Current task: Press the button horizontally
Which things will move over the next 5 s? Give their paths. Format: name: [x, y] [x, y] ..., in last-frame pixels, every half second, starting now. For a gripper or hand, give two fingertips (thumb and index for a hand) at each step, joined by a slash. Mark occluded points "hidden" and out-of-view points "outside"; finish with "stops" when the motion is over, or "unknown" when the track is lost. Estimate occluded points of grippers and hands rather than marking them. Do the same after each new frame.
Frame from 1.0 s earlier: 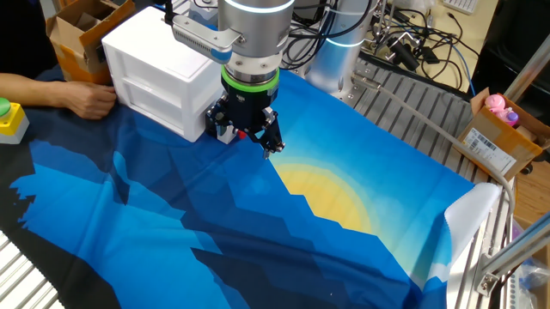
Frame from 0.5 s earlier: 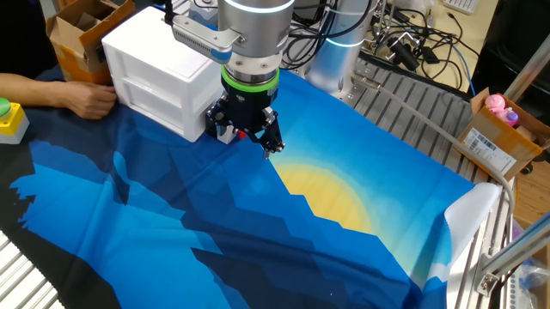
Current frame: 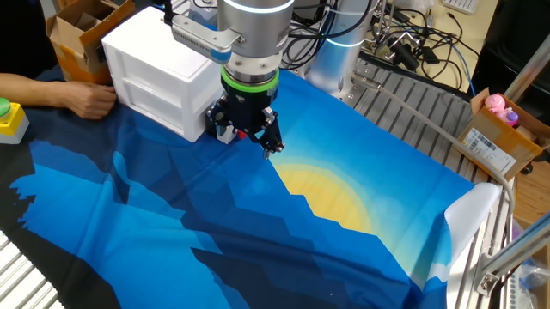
white plastic drawer unit: [166, 73] [166, 73] [166, 73] [166, 73] [166, 73] [167, 73] [168, 74] [171, 75] [176, 77] [183, 81] [188, 85]
grey and black box with red button: [225, 122] [225, 122] [225, 122] [225, 122] [225, 122] [226, 122] [227, 123] [229, 124] [234, 126] [240, 130] [244, 134]
human hand on the left: [113, 88]/[116, 96] [113, 88]/[116, 96] [113, 88]/[116, 96] [112, 82]/[114, 91] [111, 79]/[114, 88] [111, 78]/[115, 88] [112, 78]/[117, 88] [113, 79]/[119, 89] [114, 80]/[123, 90] [115, 79]/[129, 90] [115, 79]/[133, 91]
gripper: [266, 155]/[224, 133] [266, 155]/[226, 134] [256, 154]/[240, 144] [254, 149]/[253, 148] [273, 136]/[273, 136] [274, 143]/[274, 143] [272, 152]/[272, 152] [272, 149]/[272, 149] [273, 149]/[273, 149] [271, 146]/[271, 146] [269, 142]/[269, 142]

